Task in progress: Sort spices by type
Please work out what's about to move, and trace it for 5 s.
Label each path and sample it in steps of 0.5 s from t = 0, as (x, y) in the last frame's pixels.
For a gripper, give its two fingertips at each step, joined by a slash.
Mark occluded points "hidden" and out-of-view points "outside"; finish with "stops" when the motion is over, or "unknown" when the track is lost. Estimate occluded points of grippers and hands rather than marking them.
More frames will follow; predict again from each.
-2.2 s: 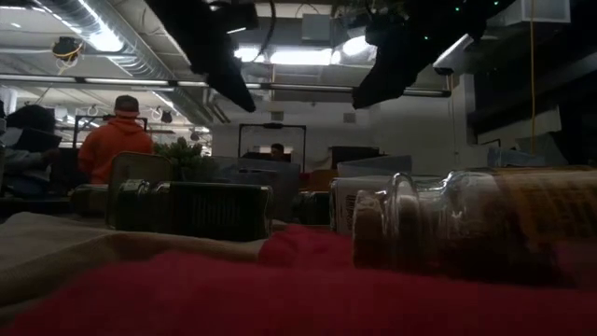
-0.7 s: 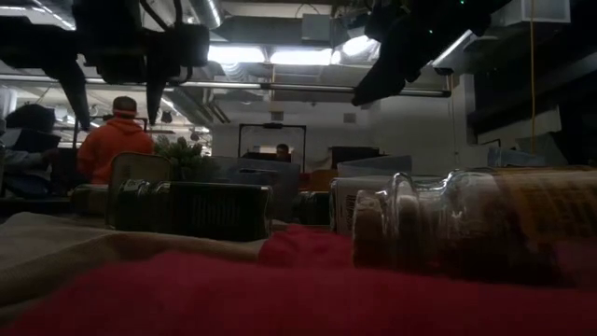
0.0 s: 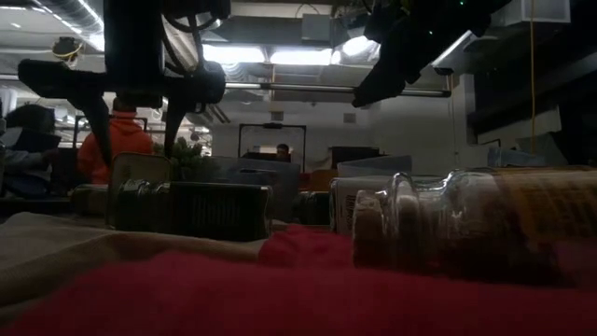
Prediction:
rectangular spice tin: (139, 189) (132, 189) (122, 189) (119, 187) (138, 162) (156, 138) (211, 137) (276, 142) (327, 146) hidden hidden
robot's left gripper: (115, 166)/(166, 164) (110, 185)/(160, 184) (111, 184)/(157, 184) (124, 190)/(162, 188) (142, 187)/(174, 181) (166, 148)/(192, 137) (258, 89)/(273, 73) (306, 102)/(320, 94) (322, 139)/(335, 137) (316, 156)/(329, 155) (312, 161)/(326, 161)
robot's right gripper: (358, 92)/(356, 102) (361, 96)/(359, 105) (362, 97)/(360, 105) (365, 99)/(361, 107) (365, 99)/(361, 107) (364, 99)/(361, 107) (363, 98)/(360, 105) (364, 111)/(369, 108) (362, 128)/(366, 121) stops

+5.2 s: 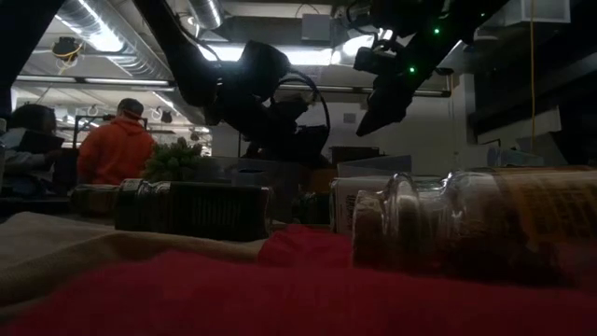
robot's left gripper: (309, 167)/(323, 168) (307, 172)/(321, 173) (305, 177)/(319, 179) (305, 177)/(319, 179) (306, 174)/(320, 177) (304, 173)/(322, 178) (308, 171)/(327, 175) (289, 141)/(308, 139) (220, 140)/(219, 143) (156, 154)/(140, 160) (158, 160)/(138, 165)
robot's right gripper: (360, 131)/(365, 122) (360, 131)/(365, 122) (360, 131)/(365, 122) (361, 132)/(366, 123) (361, 132)/(366, 123) (362, 132)/(366, 123) (365, 135)/(369, 125) (362, 136)/(365, 128) (365, 139)/(367, 131) (370, 142)/(371, 135) (375, 146)/(375, 138)

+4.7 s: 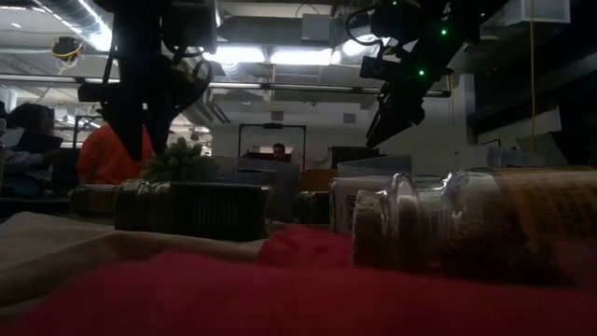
spice jar with yellow lid: (109, 201) (109, 201) (109, 201) (107, 201) (104, 199) (92, 194) (107, 181) (149, 144) (274, 95) (371, 114) (371, 157)
robot's left gripper: (160, 154)/(139, 160) (156, 167)/(135, 171) (145, 185)/(123, 187) (137, 210)/(112, 213) (130, 212)/(111, 214) (114, 206)/(97, 208) (134, 195)/(118, 197) (183, 144)/(175, 143) (296, 78)/(299, 69) (380, 89)/(393, 79) (392, 145)/(406, 141)
robot's right gripper: (370, 142)/(371, 135) (377, 147)/(377, 139) (379, 148)/(378, 140) (379, 148)/(378, 140) (379, 148)/(378, 140) (379, 148)/(378, 140) (379, 148)/(378, 140) (382, 129)/(382, 122) (397, 80)/(400, 79) (411, 80)/(414, 80) (412, 80)/(414, 80)

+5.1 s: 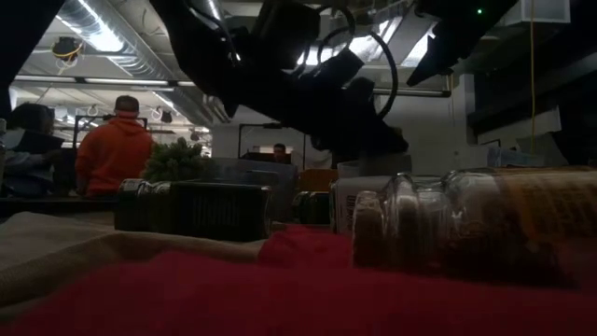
robot's left gripper: (392, 151)/(406, 149) (390, 159)/(404, 158) (390, 154)/(408, 153) (389, 111)/(406, 103) (334, 96)/(345, 82) (162, 91)/(175, 67) (24, 80)/(57, 71) outside outside outside/(15, 101) outside/(4, 134)
robot's right gripper: (411, 80)/(414, 80) (411, 81)/(414, 80) (412, 81)/(414, 81) (415, 83)/(417, 84) (420, 87)/(421, 88) (420, 86)/(419, 88) (420, 86)/(419, 88) (422, 86)/(421, 89) (423, 87)/(421, 90) (418, 83)/(418, 87) (416, 81)/(416, 85)

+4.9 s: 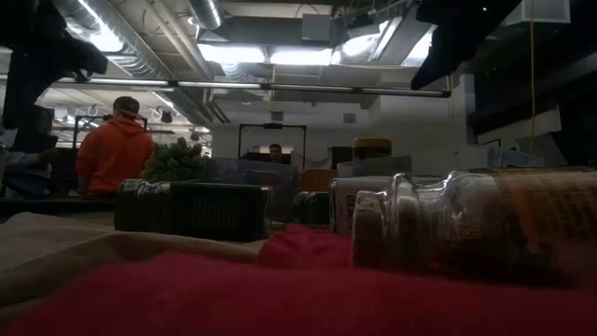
glass spice bottle with white label: (0, 163) hidden (2, 173) (33, 167) (64, 161) (107, 150) (195, 115) (284, 79) (307, 87) (321, 93) (319, 98)
robot's left gripper: outside/(7, 128) outside outside outside/(36, 165) (32, 161)/(68, 159) (80, 156)/(109, 145) (165, 129)/(187, 108) (267, 85)/(281, 60) (285, 88)/(296, 66) (304, 97)/(314, 74) (302, 100)/(312, 77)
robot's right gripper: (416, 81)/(416, 85) (416, 81)/(416, 85) (416, 81)/(416, 85) (416, 81)/(416, 85) (416, 81)/(416, 85) (416, 81)/(416, 85) (419, 72)/(414, 82) (410, 31)/(398, 52) (355, 41)/(344, 67) (345, 39)/(328, 72) (331, 59)/(322, 85)

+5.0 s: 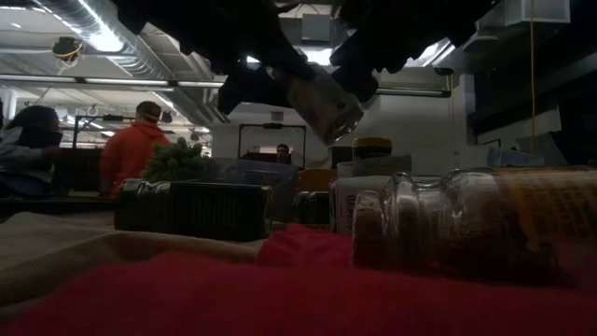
glass spice bottle with white label: (319, 98) (320, 94) (321, 95) (325, 93) (349, 95) (408, 88) (471, 109) (498, 145) hidden hidden hidden
robot's left gripper: (302, 100)/(312, 77) (302, 98)/(311, 75) (303, 96)/(312, 73) (305, 93)/(313, 71) stops
robot's right gripper: (331, 59)/(322, 85) (332, 57)/(324, 84) (332, 74)/(323, 102) (322, 75)/(313, 99) (347, 82)/(337, 106) (409, 73)/(405, 90) (472, 104)/(478, 110) (486, 147)/(499, 148) (489, 178)/(501, 178) (489, 183)/(502, 184) (489, 192)/(507, 193)

